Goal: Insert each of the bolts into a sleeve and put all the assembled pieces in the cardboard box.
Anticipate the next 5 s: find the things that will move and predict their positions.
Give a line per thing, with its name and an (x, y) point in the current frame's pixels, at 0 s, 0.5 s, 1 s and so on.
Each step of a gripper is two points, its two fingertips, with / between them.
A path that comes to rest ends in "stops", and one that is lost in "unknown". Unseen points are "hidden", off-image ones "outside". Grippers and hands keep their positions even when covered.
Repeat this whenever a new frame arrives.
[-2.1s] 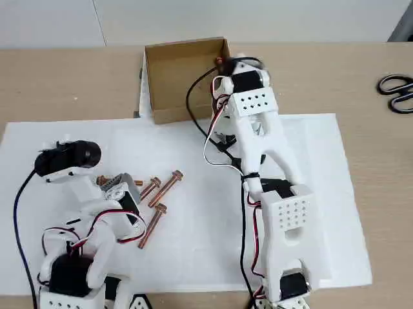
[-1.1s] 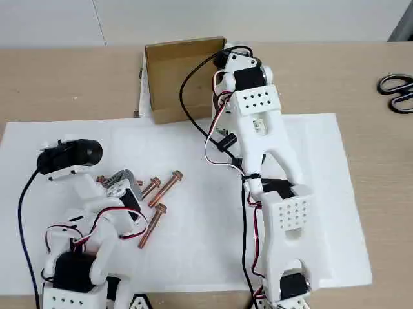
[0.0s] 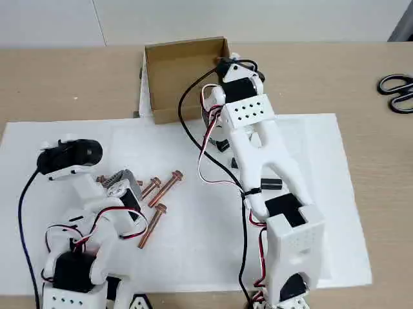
right gripper: (215, 144)/(232, 135) (216, 142)/(232, 137) (217, 140)/(233, 140) (218, 139)/(234, 142) (219, 140)/(234, 144) (219, 141)/(234, 146) (219, 140)/(234, 146) (219, 139)/(234, 146) (220, 140)/(233, 147) (223, 140)/(234, 146) (225, 136)/(236, 140)

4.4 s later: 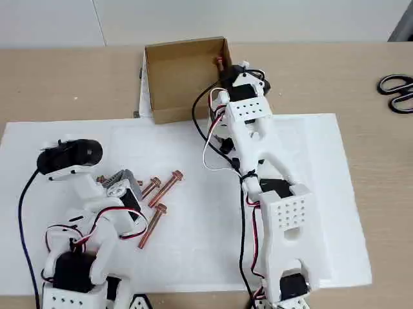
black sleeve: (228, 145) (230, 140) (245, 128) (267, 116) hidden (291, 196) (291, 200) stops
left gripper: (124, 170)/(129, 171) (124, 170)/(129, 171) (113, 156)/(118, 157) (96, 142)/(101, 142) (94, 152)/(99, 152) (93, 145)/(98, 145) (92, 138)/(98, 138) (98, 136)/(104, 137) (106, 135)/(112, 136) (109, 143)/(115, 145) (110, 153)/(116, 156)
right gripper: (222, 142)/(233, 148) (224, 137)/(235, 142) (240, 126)/(252, 129) (269, 129)/(281, 131) (282, 173)/(294, 175) (284, 194)/(297, 196) (285, 200)/(297, 202) stops

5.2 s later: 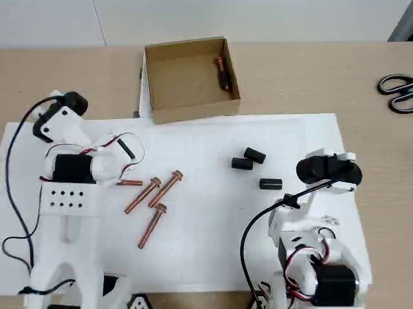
left gripper: (111, 156)/(117, 160) (114, 167)/(122, 174) (117, 172)/(129, 183) (116, 171)/(130, 181) (113, 172)/(126, 182) (123, 181)/(141, 184) (131, 184)/(149, 191) (136, 186)/(152, 194) (138, 189)/(154, 197) (140, 190)/(156, 199) (134, 181)/(149, 190)

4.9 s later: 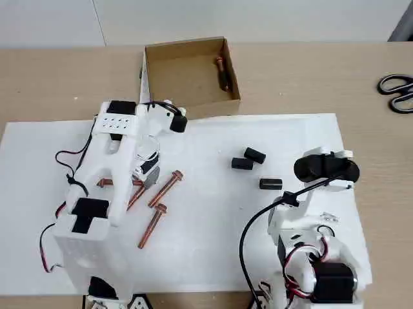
black sleeve: (290, 200) (290, 200) (290, 200) (290, 200) (290, 200) (293, 188) hidden (281, 164) (280, 181) (278, 193) hidden
copper bolt: (139, 193) (142, 194) (142, 195) (142, 195) (143, 196) (135, 172) (133, 145) (132, 108) (120, 139) (114, 143) (115, 161)
left gripper: (132, 180)/(147, 189) (140, 184)/(154, 194) (141, 186)/(153, 194) (142, 188)/(152, 195) (143, 191)/(151, 196) (135, 164)/(142, 168) (131, 136)/(139, 138) (126, 104)/(138, 105) (113, 134)/(129, 136) (107, 136)/(123, 138) (110, 151)/(128, 149)
right gripper: (283, 200)/(296, 201) (283, 200)/(296, 201) (283, 200)/(296, 201) (283, 200)/(296, 201) (283, 200)/(296, 201) (286, 189)/(299, 190) (288, 158)/(301, 160) (280, 156)/(293, 157) (273, 183)/(287, 183) (271, 195)/(285, 193) (243, 200)/(257, 194)

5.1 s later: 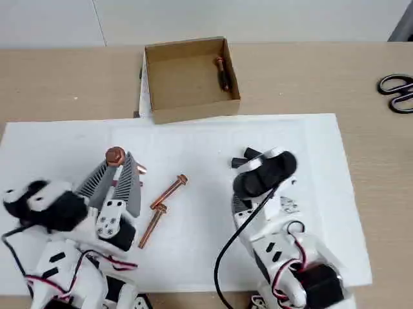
black sleeve: hidden hidden hidden (199, 208) (200, 203) (200, 201) (200, 201) (199, 202) (199, 202) (205, 199) (239, 182)
copper bolt: (116, 167) (135, 172) (154, 177) (170, 182) (174, 186) (178, 189) (182, 192) (186, 194) (191, 197) (202, 196) (237, 179)
left gripper: (111, 155)/(129, 153) (130, 163)/(148, 161) (150, 170)/(167, 169) (166, 177)/(183, 176) (169, 181)/(187, 181) (173, 184)/(191, 186) (176, 188)/(194, 190) (174, 186)/(190, 189) (168, 181)/(180, 183) (157, 175)/(165, 177) (127, 170)/(133, 171)
right gripper: (236, 200)/(250, 194) (221, 205)/(234, 198) (205, 210)/(218, 202) (193, 213)/(205, 203) (194, 208)/(207, 197) (194, 206)/(207, 195) (193, 206)/(206, 195) (193, 206)/(206, 195) (192, 206)/(206, 195) (198, 203)/(213, 192) (232, 185)/(246, 178)

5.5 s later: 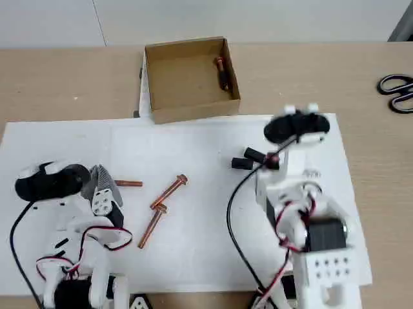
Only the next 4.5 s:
black sleeve: (272, 165) hidden hidden hidden hidden hidden (216, 92) (216, 92) hidden hidden
copper bolt: (272, 162) (255, 100) (227, 63) (220, 56) hidden hidden (215, 83) stops
left gripper: (96, 165)/(101, 165) (92, 167)/(97, 167) (94, 172)/(99, 171) stops
right gripper: (266, 167)/(279, 165) (248, 108)/(262, 105) (223, 70)/(236, 67) (210, 66)/(223, 63) (207, 78)/(221, 74) (219, 98)/(233, 94) (231, 117)/(244, 114) (243, 144)/(254, 136) (249, 159)/(260, 148) (250, 160)/(260, 149)

